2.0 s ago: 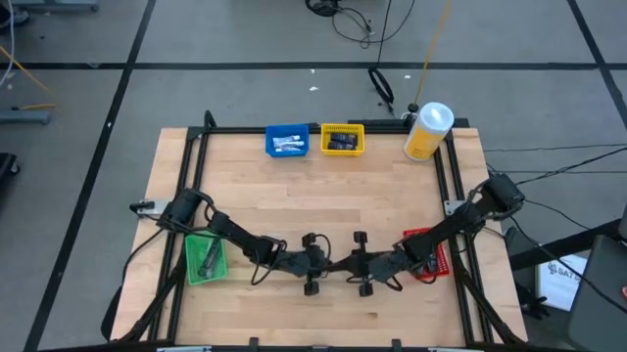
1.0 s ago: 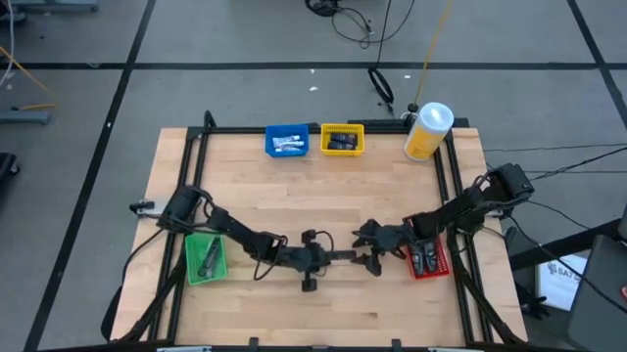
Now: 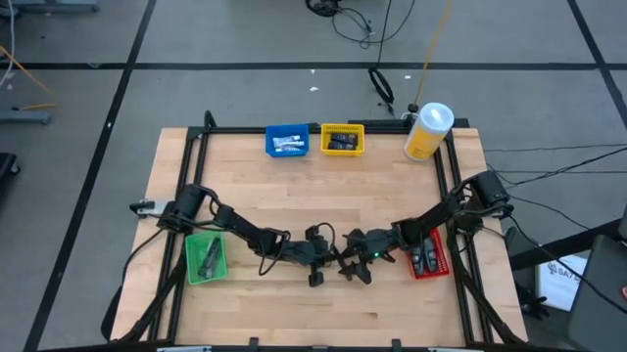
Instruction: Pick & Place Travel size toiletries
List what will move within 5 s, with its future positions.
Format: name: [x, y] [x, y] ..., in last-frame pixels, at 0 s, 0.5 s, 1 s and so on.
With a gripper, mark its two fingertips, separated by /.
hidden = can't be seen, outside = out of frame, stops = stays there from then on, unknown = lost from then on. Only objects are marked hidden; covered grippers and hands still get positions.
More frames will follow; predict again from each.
black toiletry tube: [339, 258] [337, 259] [329, 253] [321, 245] hidden hidden hidden hidden [208, 257] stops
robot's left gripper: [330, 258]/[330, 258] [333, 257]/[333, 257] [322, 244]/[322, 244] [327, 228]/[328, 244] [328, 238]/[328, 244] [307, 253]/[307, 253] [224, 252]/[224, 252] [213, 259]/[213, 259] [213, 250]/[213, 252] [211, 233]/[215, 240] [286, 211]/[287, 216]
robot's right gripper: [339, 273]/[338, 260] [337, 262]/[338, 257] [332, 250]/[332, 250] [328, 248]/[328, 247] [328, 249]/[328, 248] [330, 261]/[329, 251] [331, 264]/[329, 251] [332, 266]/[330, 254] [332, 266]/[330, 254] [332, 266]/[330, 253] [344, 235]/[344, 228]

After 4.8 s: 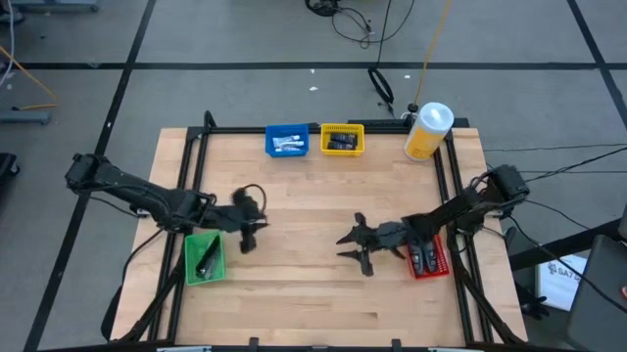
robot's left gripper: [265, 218]/[267, 224] [285, 197]/[286, 200] [286, 197]/[286, 197] [286, 196]/[286, 198] [286, 196]/[286, 198] [275, 193]/[275, 195] [251, 200]/[251, 202] [246, 209]/[246, 211] stops
robot's right gripper: [336, 254]/[335, 244] [367, 219]/[367, 216] [392, 215]/[392, 215] stops

